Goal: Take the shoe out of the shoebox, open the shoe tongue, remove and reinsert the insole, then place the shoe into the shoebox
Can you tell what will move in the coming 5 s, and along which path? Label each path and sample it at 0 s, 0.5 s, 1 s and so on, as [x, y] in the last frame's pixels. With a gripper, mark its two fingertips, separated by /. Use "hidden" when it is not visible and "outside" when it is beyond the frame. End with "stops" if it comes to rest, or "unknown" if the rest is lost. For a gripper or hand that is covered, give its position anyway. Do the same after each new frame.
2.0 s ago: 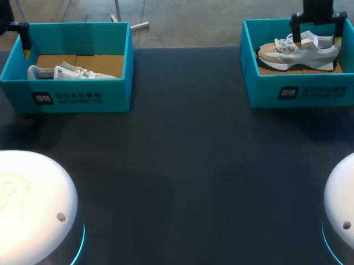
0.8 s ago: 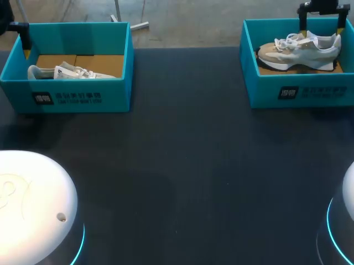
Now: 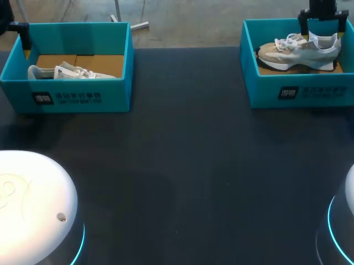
robot's right gripper: [310, 39]/[337, 37] [315, 38]/[342, 35] [324, 36]/[347, 34] [321, 37]/[348, 34] [324, 37]/[351, 34] [329, 39]/[346, 37] [330, 42]/[347, 40] [329, 46]/[344, 44] [329, 49]/[342, 47] [330, 49]/[337, 48] [324, 51]/[346, 48]

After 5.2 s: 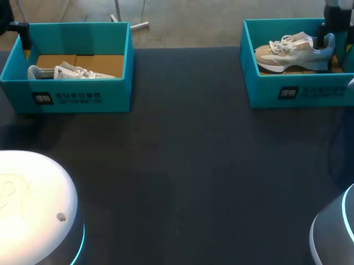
beige and white sneaker: [296, 54] [296, 54] [296, 54] [296, 54] [295, 55] [295, 57] [299, 46] [302, 36] [303, 30] [310, 9] [305, 3]
robot's right gripper: [323, 53]/[345, 50] [320, 56]/[339, 54] [319, 57]/[337, 55] [321, 55]/[339, 53] [322, 56]/[338, 55] [327, 56]/[332, 56] [333, 44]/[338, 43] [341, 32]/[346, 32] [344, 27]/[349, 27] outside [352, 3]/outside

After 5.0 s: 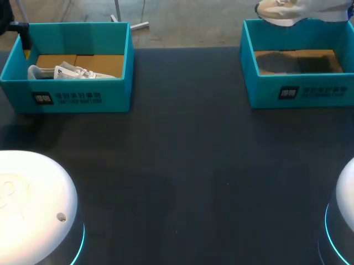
beige and white sneaker: [305, 3] [305, 14] [304, 24] [303, 31] [292, 45] [276, 64] [261, 83] [249, 102] [227, 133] [214, 153] [199, 174]
robot's right gripper: [352, 3]/outside [352, 6]/outside [352, 23]/outside [353, 32]/outside [333, 47]/[339, 47] [317, 75]/[322, 76] [313, 83]/[319, 84] [298, 103]/[304, 103] [281, 131]/[287, 131] [263, 155]/[269, 155] [253, 163]/[259, 162]

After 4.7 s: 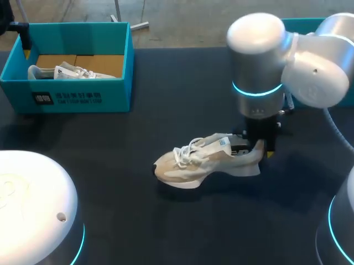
beige and white sneaker: [209, 160] [193, 183] [182, 186] [178, 189] stops
robot's right gripper: [261, 155]/[266, 155] [246, 172]/[251, 172] [233, 179]/[239, 179] [229, 182]/[235, 182] [229, 185]/[235, 185] [222, 185]/[241, 186] [216, 175]/[248, 175] [228, 159]/[260, 155] [255, 151]/[282, 148] [265, 149]/[285, 149] [277, 158]/[287, 151]

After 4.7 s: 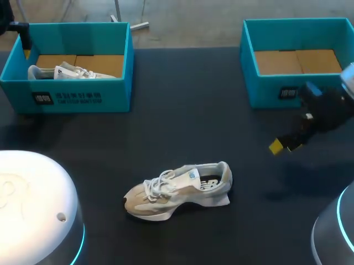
robot's right gripper: [273, 152]/[287, 149] [275, 163]/[285, 153] [260, 176]/[273, 157] [262, 179]/[274, 158] [278, 183]/[276, 159] [283, 185]/[276, 159] [281, 189]/[275, 163] [270, 187]/[264, 160] [251, 188]/[245, 161] [240, 188]/[234, 162] [237, 189]/[231, 164]

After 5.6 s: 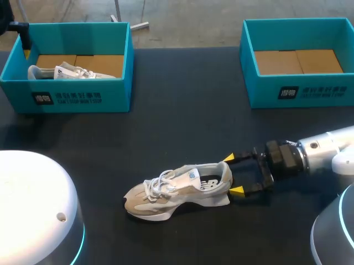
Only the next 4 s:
robot's right gripper: [229, 191]/[223, 165] [227, 194]/[220, 169] [224, 196]/[216, 170] [218, 197]/[210, 171] [214, 199]/[207, 173] [210, 200]/[202, 173] [209, 200]/[201, 175] [209, 199]/[203, 176] [209, 196]/[206, 173]

